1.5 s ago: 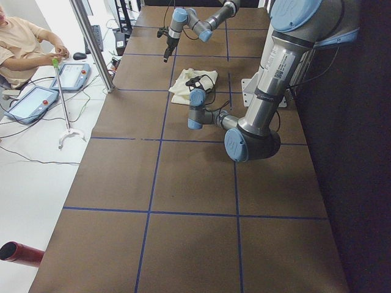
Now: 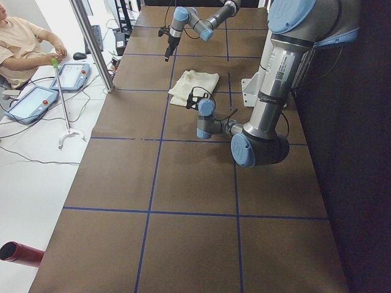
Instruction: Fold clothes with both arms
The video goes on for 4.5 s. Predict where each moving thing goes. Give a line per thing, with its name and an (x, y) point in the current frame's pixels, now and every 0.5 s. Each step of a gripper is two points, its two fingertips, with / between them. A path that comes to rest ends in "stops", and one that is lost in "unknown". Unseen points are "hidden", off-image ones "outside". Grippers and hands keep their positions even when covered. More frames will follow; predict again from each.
robot's left gripper: (203, 102)/(203, 102) (204, 104)/(204, 103) (193, 110)/(197, 98) (170, 121)/(177, 107) (140, 140)/(152, 127) (119, 157)/(135, 144) (130, 188)/(143, 170) (159, 206)/(167, 185) stops
robot's right gripper: (167, 62)/(171, 56) (167, 62)/(171, 56) (167, 60)/(171, 54) (166, 45)/(168, 38) (172, 26)/(172, 20) (185, 9)/(184, 4) (193, 5)/(195, 1) stops

